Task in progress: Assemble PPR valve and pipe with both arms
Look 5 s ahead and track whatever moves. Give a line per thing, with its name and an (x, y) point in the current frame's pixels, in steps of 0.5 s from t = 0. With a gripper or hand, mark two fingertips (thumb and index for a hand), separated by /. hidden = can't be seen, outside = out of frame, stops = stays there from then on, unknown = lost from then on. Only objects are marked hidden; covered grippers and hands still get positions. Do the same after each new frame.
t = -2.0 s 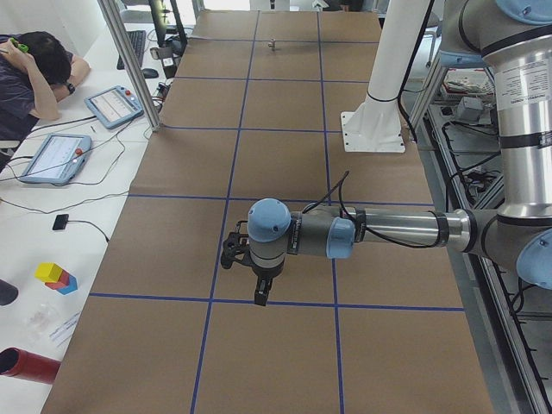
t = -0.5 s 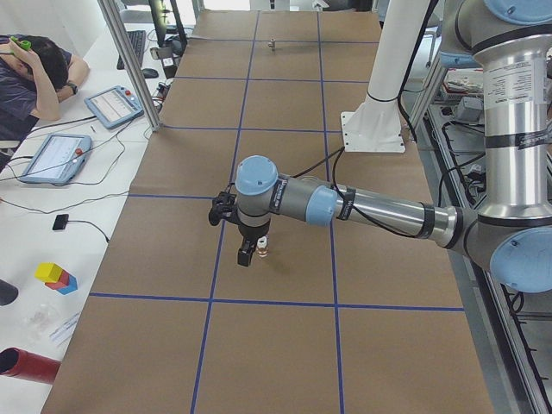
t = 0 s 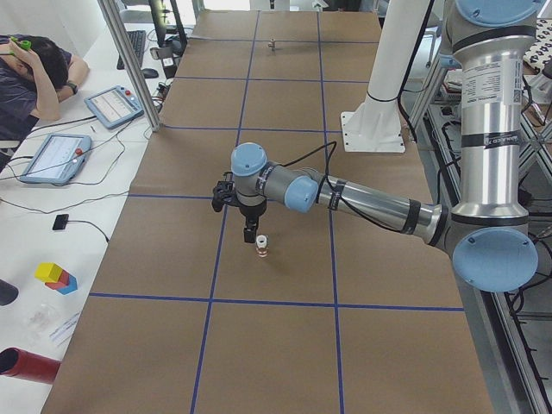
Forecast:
white and brass PPR valve: (262, 246) (262, 246) (262, 246) (262, 246) (262, 246) (261, 239) (258, 229) (256, 199) (254, 163) (251, 128) (254, 121)
robot's left gripper: (252, 241)/(257, 216) (256, 241)/(260, 218) (255, 252)/(260, 229) (258, 251)/(263, 229) (259, 255)/(263, 234) (259, 255)/(262, 239) (259, 242)/(261, 232) (248, 181)/(249, 173) (251, 131)/(252, 124) (249, 123)/(250, 117) (256, 122)/(257, 116)

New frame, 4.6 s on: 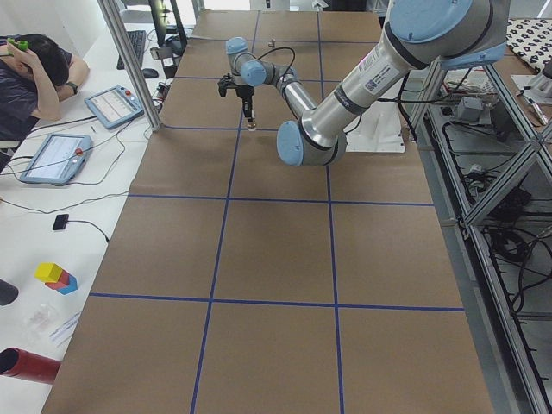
robot's left gripper: (250, 123)/(251, 117) (257, 122)/(258, 116) (260, 124)/(260, 118) (260, 126)/(262, 116) (257, 121)/(259, 107) (245, 121)/(248, 106) (232, 141)/(238, 124) (230, 145)/(237, 128) stops
robot's right gripper: (268, 13)/(267, 7) (268, 13)/(267, 7) (267, 13)/(267, 7) (267, 13)/(266, 7) (264, 13)/(263, 7) (261, 22)/(259, 14) (265, 31)/(262, 24) (271, 42)/(267, 36) (273, 47)/(270, 41) (274, 49)/(271, 43) (274, 50)/(272, 46)

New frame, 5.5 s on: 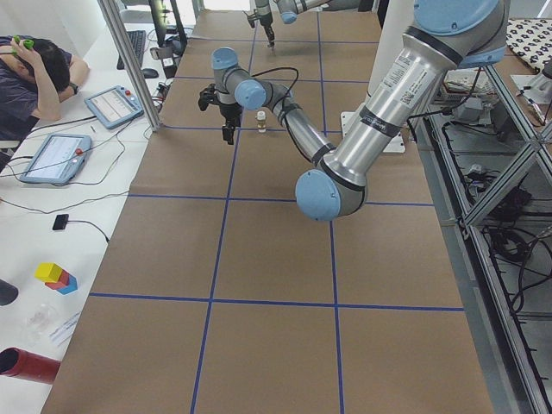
small metal pipe fitting: (272, 44) (259, 37) (245, 30) (245, 52) (248, 77) (251, 89) (255, 100) (257, 103) stops
hand on the left: (17, 48)/(12, 40) (17, 48)/(12, 40) (17, 48)/(12, 40) (17, 48)/(12, 41) (15, 49)/(10, 41) (11, 50)/(6, 42) (7, 51)/(2, 42) (9, 48)/(3, 41) (21, 46)/(21, 37) (31, 45)/(36, 36) (39, 47)/(46, 41)
robot's left gripper: (231, 145)/(238, 128) (230, 149)/(238, 133) (212, 182)/(226, 166) (191, 225)/(209, 207) (190, 247)/(209, 227) (190, 249)/(209, 230) (193, 256)/(213, 236) stops
robot's right gripper: (272, 50)/(271, 48) (261, 43)/(260, 41) (245, 32)/(244, 30) (242, 53)/(243, 51) (246, 83)/(248, 80) (249, 98)/(251, 94) (253, 104)/(254, 100) (255, 107)/(257, 103) stops

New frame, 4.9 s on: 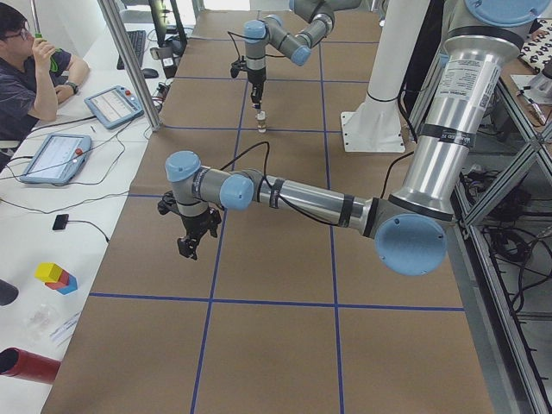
hand on the left: (35, 46)/(42, 39) (49, 51)/(56, 45) (52, 61)/(61, 58) (41, 78)/(50, 82) (29, 96)/(39, 106) (25, 109)/(35, 117) (22, 123)/(31, 127) (20, 133)/(28, 135) stops
hand on the right: (54, 87)/(53, 97) (55, 88)/(54, 97) (53, 87)/(52, 96) (43, 86)/(46, 95) (34, 84)/(39, 94) (36, 86)/(42, 96) (39, 89)/(46, 98) (39, 88)/(47, 97) (33, 78)/(41, 86) stops

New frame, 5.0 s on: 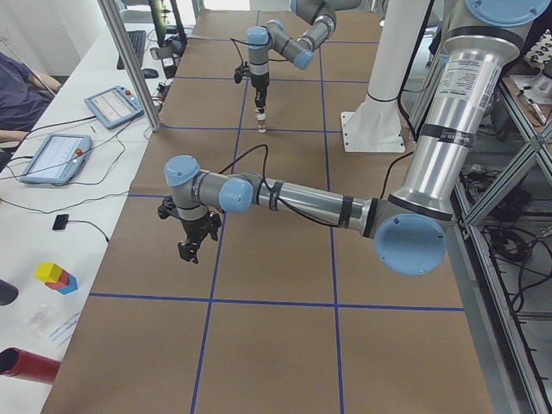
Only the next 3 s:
hand on the left: (20, 133)/(28, 135) (20, 133)/(28, 135) (22, 131)/(31, 132) (27, 125)/(37, 124) (30, 115)/(40, 114) (27, 93)/(36, 97) (21, 91)/(30, 90)
hand on the right: (33, 78)/(41, 86) (33, 78)/(40, 86) (34, 81)/(40, 89) (35, 91)/(40, 100) (31, 96)/(37, 105) (12, 83)/(21, 85) (14, 47)/(8, 39)
robot's left gripper: (196, 262)/(214, 241) (196, 262)/(214, 242) (196, 262)/(214, 242) (194, 265)/(212, 244) (195, 282)/(214, 259) (200, 316)/(219, 288) (197, 322)/(216, 292)
robot's right gripper: (259, 114)/(261, 110) (259, 115)/(261, 108) (251, 100)/(255, 90) (245, 60)/(248, 51) (250, 34)/(248, 25) (261, 18)/(257, 11) (268, 18)/(265, 11)

